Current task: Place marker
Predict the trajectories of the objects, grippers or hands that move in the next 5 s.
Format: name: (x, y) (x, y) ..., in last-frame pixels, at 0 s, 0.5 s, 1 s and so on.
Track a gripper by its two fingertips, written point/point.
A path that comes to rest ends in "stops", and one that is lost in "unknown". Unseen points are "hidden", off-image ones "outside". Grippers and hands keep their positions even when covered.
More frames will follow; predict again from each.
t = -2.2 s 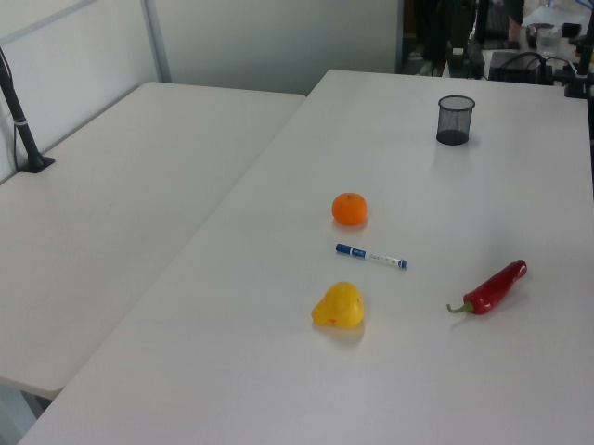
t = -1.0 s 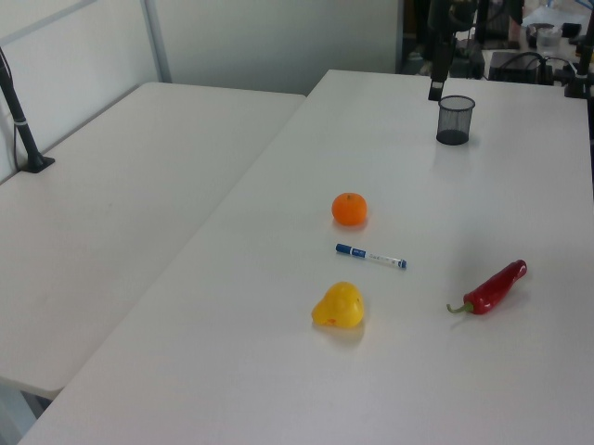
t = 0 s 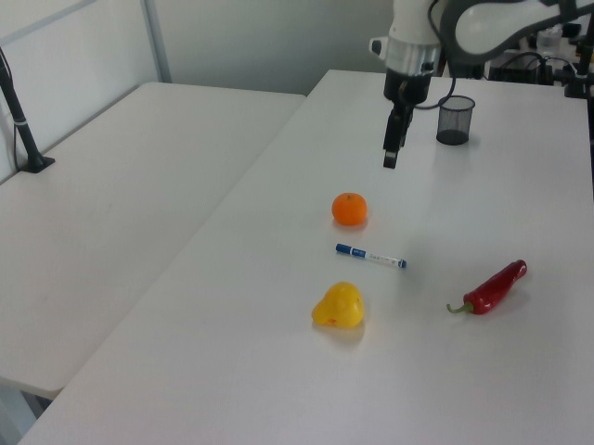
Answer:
blue and white marker: (371, 257) (371, 257) (371, 257) (371, 257) (372, 255) (371, 247) (371, 224) (388, 173) (434, 109) (451, 82) (456, 66)
gripper: (397, 148)/(388, 168) (381, 187)/(370, 209) (371, 217)/(359, 239) (369, 233)/(359, 254) (368, 242)/(362, 259) (365, 248)/(363, 253) (359, 225)/(357, 229) (382, 169)/(379, 173) (426, 107)/(424, 111) (441, 83)/(439, 86) (447, 66)/(444, 68)

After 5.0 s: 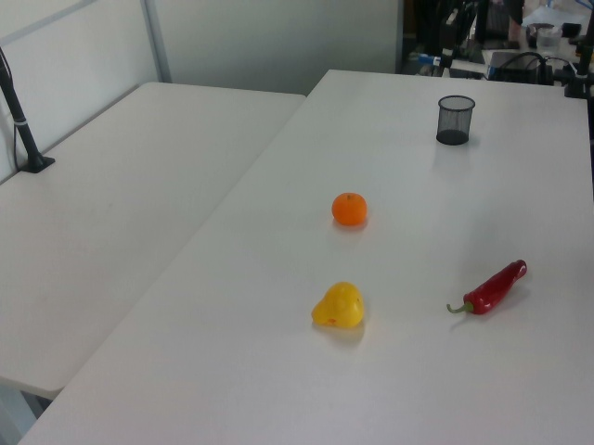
blue and white marker: (457, 65) (459, 44) (456, 58) (451, 66) (451, 75) (450, 84) (451, 98) (455, 112) stops
gripper: (447, 64)/(444, 66) (453, 41)/(450, 43) (450, 52)/(446, 55) (446, 61)/(442, 63) (449, 70)/(445, 73) (447, 80)/(443, 83) (447, 84)/(442, 87) (454, 79)/(438, 90) (460, 66)/(438, 81) (477, 37)/(455, 49) (489, 15)/(466, 23)

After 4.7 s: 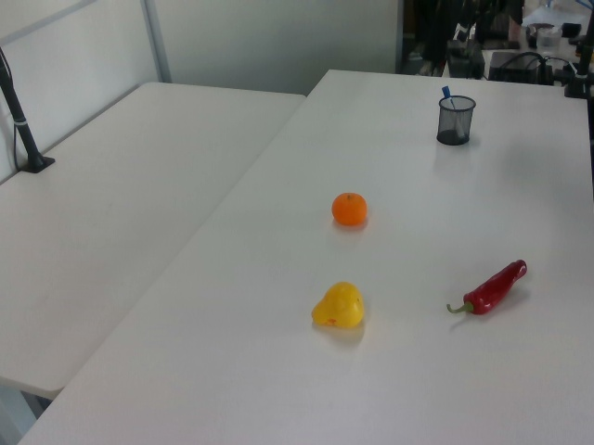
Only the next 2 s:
gripper: (483, 29)/(461, 40) (494, 11)/(471, 17) (476, 31)/(456, 39) (455, 57)/(446, 72) (449, 56)/(446, 73)

